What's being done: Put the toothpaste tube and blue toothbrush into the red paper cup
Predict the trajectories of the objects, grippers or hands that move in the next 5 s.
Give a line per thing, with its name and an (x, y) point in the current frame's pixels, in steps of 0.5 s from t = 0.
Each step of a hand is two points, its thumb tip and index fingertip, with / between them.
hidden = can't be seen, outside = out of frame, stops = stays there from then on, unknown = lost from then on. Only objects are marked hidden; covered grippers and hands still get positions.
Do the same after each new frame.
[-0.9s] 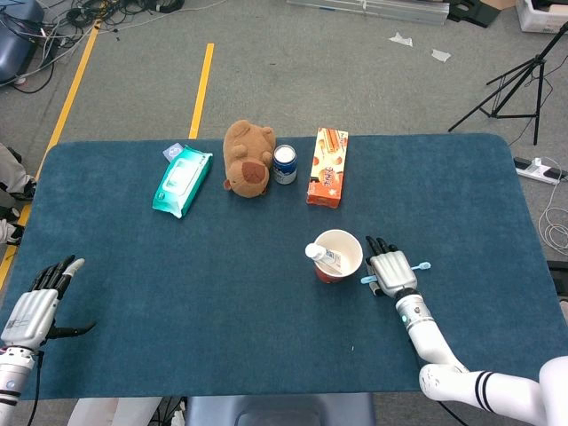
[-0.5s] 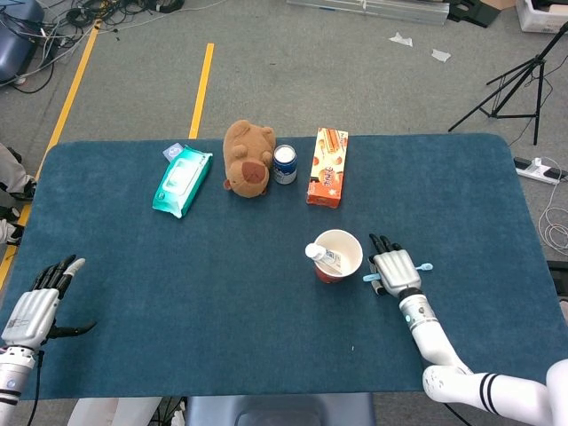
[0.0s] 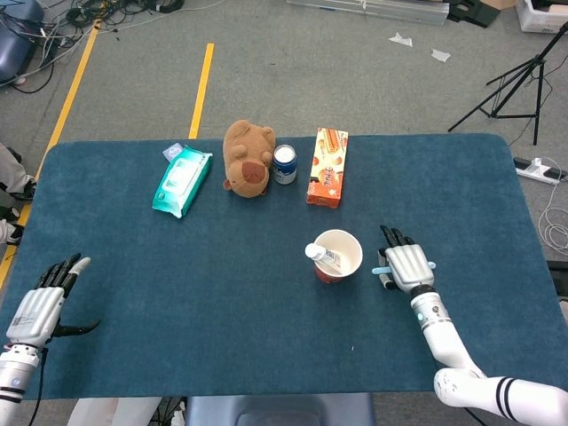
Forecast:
blue toothbrush: (404, 268) (409, 263) (410, 263) (409, 262) (409, 261) (406, 255) (395, 240) (367, 236) (346, 247) (344, 254) (338, 267)
right hand: (381, 272)/(382, 266) (387, 264)/(389, 257) (388, 261)/(390, 255) (389, 258)/(391, 252) (388, 255)/(391, 250) (387, 248)/(389, 244) (377, 232)/(380, 226) (352, 227)/(354, 221) (336, 242)/(338, 235) (337, 251)/(337, 241) (343, 257)/(331, 213)

